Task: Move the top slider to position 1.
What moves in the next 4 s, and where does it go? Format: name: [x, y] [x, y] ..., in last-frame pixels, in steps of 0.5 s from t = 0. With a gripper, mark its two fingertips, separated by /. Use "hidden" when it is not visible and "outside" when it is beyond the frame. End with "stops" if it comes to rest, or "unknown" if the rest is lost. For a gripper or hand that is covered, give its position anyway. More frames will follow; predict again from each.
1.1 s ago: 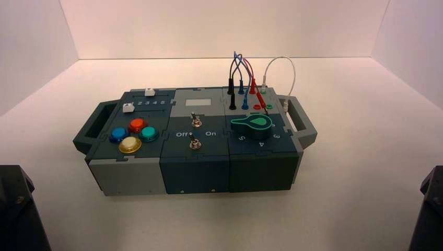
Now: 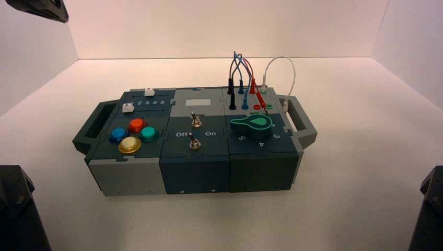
white slider knob: [150, 92] [150, 92] [150, 92] [149, 92] [149, 92] [148, 92] [142, 92] [140, 91] [138, 90]
robot's left gripper: [54, 13]/[54, 13] [67, 30]/[67, 30] [80, 48]/[80, 48] stops
robot's right gripper: outside [261, 4]/[261, 4] [201, 47]/[202, 47] [173, 77]/[173, 77] [153, 89]/[153, 89] [150, 93]/[151, 93] [146, 92]/[146, 92] [140, 89]/[140, 89] [159, 83]/[159, 83]

